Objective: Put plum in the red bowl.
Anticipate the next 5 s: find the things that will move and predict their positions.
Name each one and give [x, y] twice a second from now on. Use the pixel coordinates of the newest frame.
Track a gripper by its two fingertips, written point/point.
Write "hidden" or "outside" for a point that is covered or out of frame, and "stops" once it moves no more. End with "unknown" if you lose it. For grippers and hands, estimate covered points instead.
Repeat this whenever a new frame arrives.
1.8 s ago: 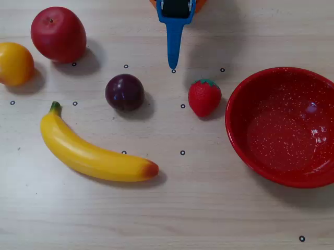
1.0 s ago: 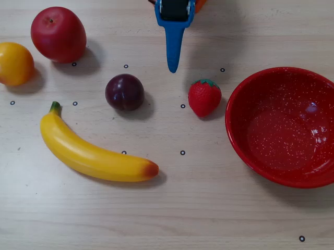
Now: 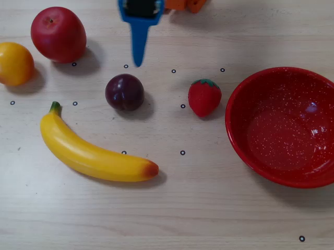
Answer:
blue gripper: [138, 66]/[141, 56] [117, 106]/[123, 78] [120, 127]/[124, 84] [121, 133]/[124, 86] [121, 138]/[124, 87] [123, 138]/[125, 87] [124, 137]/[126, 87] [126, 137]/[127, 87] [128, 136]/[128, 87] [129, 132]/[128, 87] [129, 125]/[128, 87]

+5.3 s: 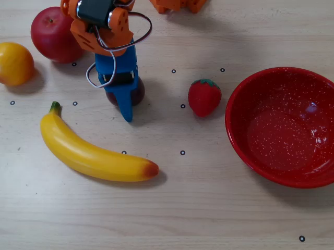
dark purple plum: [125, 90] [124, 90] [131, 59] [250, 20] [302, 80] [296, 124] [297, 138] [300, 143] [298, 141] stops
blue gripper: [129, 121]/[128, 87] [128, 115]/[126, 85] [136, 89]/[134, 57] [268, 42]/[243, 22] [333, 101]/[284, 83] [329, 122]/[275, 106] [313, 105]/[269, 93] [209, 58]/[200, 48] [178, 72]/[178, 64] [177, 71]/[176, 66] [177, 69]/[177, 64]

